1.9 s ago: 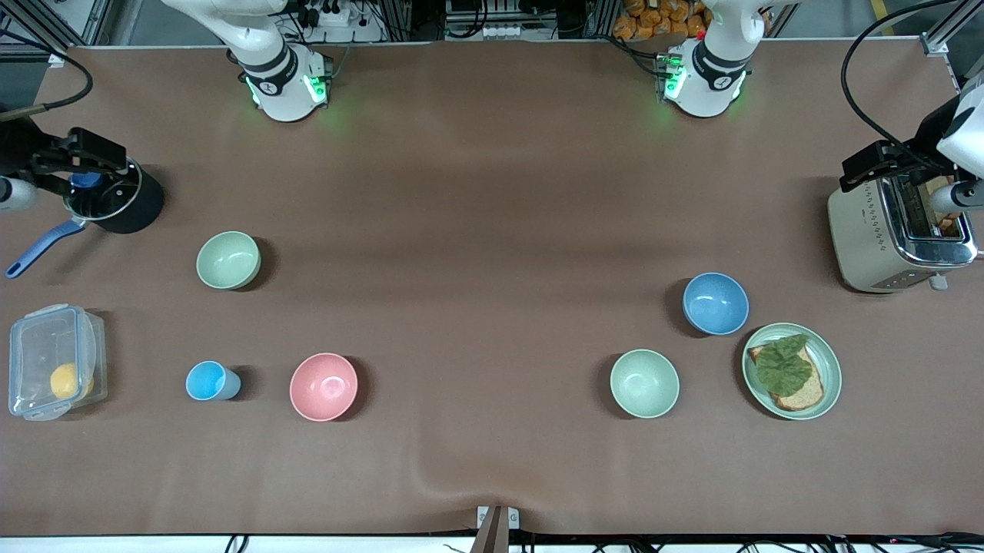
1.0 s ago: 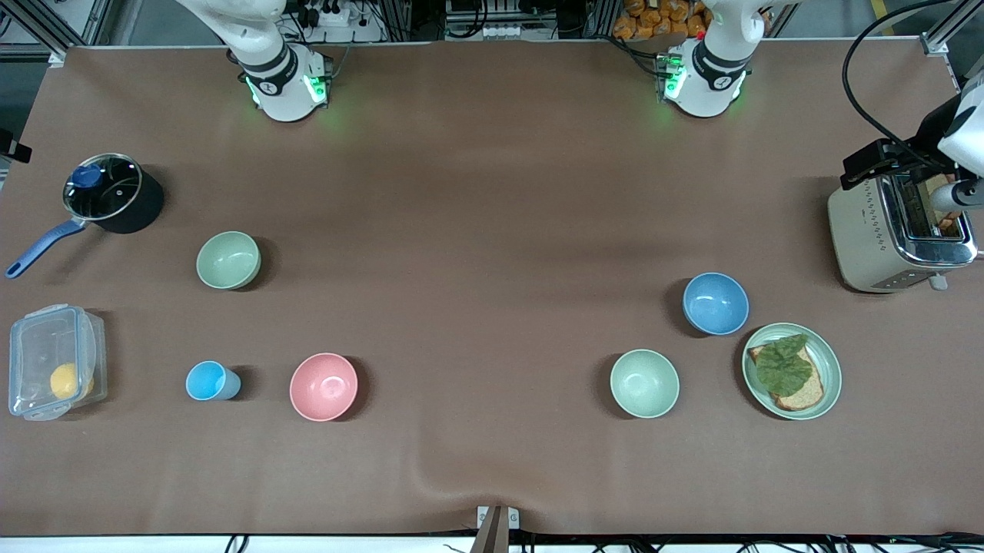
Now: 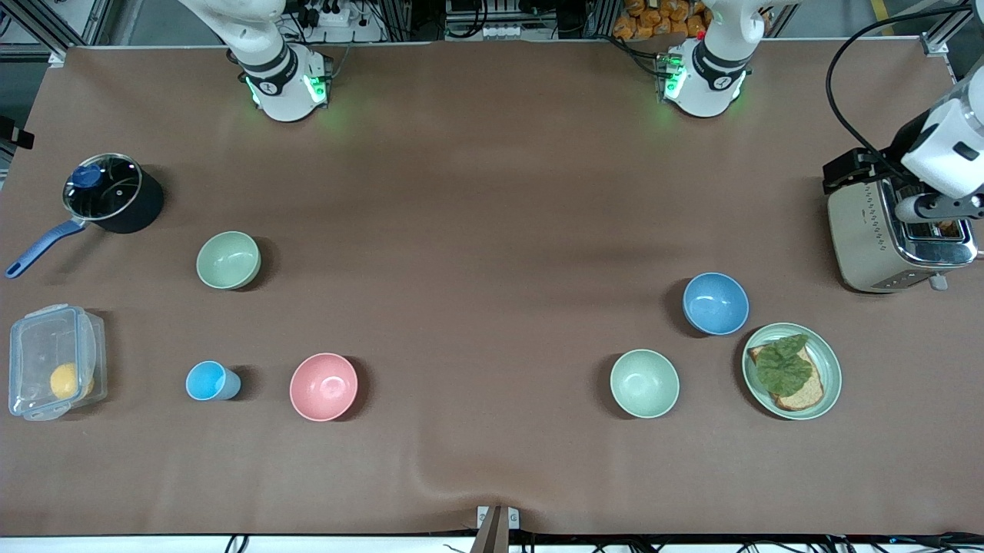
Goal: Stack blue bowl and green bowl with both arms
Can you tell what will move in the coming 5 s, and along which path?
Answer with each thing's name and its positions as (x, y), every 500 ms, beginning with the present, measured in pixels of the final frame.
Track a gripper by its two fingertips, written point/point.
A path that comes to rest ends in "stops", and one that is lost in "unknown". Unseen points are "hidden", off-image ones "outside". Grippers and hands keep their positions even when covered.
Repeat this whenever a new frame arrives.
green bowl: (228, 260) (228, 260) (228, 260) (228, 260) (228, 260) (228, 260) (228, 260) (228, 260) (228, 260) (230, 260) (252, 265)
robot's left gripper: (827, 189)/(890, 185) (788, 180)/(851, 181) (779, 192)/(839, 193) (784, 226)/(841, 226) (753, 271)/(808, 273) (730, 278)/(780, 280) (746, 300)/(793, 300) (724, 312)/(768, 312) (715, 313)/(757, 311) (713, 311)/(750, 309) (728, 314)/(735, 314)
robot's right gripper: outside/(30, 142) (10, 162)/(66, 168) (65, 199)/(114, 204) (96, 212)/(140, 215) (122, 224)/(163, 227) (130, 226)/(170, 229) (134, 228)/(174, 230) (151, 233)/(190, 236) (168, 250)/(200, 253) (195, 264)/(214, 266) (222, 265)/(224, 265)

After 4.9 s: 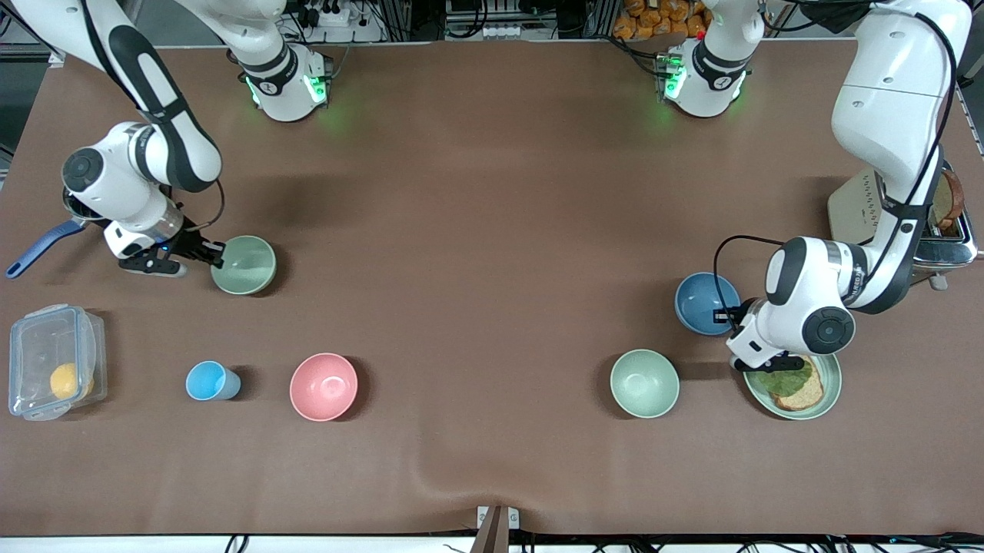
green bowl: (243, 264) (306, 269) (386, 256) (454, 232) (486, 221) (493, 221) stops
blue bowl: (707, 303) (724, 323) (736, 331) (700, 325) (649, 301) (610, 270) (578, 244) (537, 221) (504, 205) (495, 206) (495, 217)
robot's left gripper: (725, 313)/(735, 312) (751, 324)/(753, 324) (763, 327)/(765, 327) (729, 320)/(731, 319) (668, 294)/(670, 293) (639, 263)/(641, 262) (604, 237)/(606, 236) (564, 215)/(566, 215) (530, 198)/(532, 197) (523, 199)/(525, 198) (511, 211)/(533, 204)
robot's right gripper: (217, 265)/(219, 265) (270, 266)/(272, 267) (363, 250)/(365, 251) (434, 220)/(436, 221) (467, 211)/(469, 212) (467, 212)/(476, 218) (461, 207)/(485, 229) (432, 220)/(446, 252) (448, 225)/(453, 259) (454, 226)/(456, 261) (458, 224)/(461, 259)

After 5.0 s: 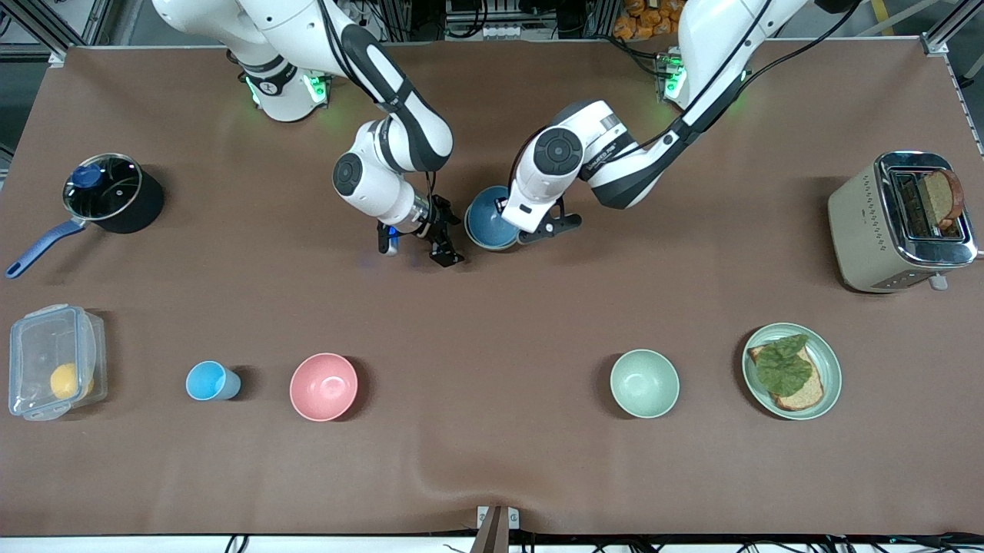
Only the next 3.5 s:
robot's left gripper: (511, 211)/(533, 204) (530, 250)/(573, 235) (621, 287)/(671, 275) (710, 296)/(766, 288) (742, 249)/(801, 240) (771, 227)/(832, 224) (809, 206)/(873, 207) (815, 201)/(881, 202)
robot's right gripper: (458, 224)/(461, 259) (458, 223)/(464, 257) (439, 237)/(448, 269) (391, 244)/(404, 277) (319, 238)/(342, 273) (214, 227)/(245, 259) (114, 205)/(148, 237) (88, 174)/(130, 201)

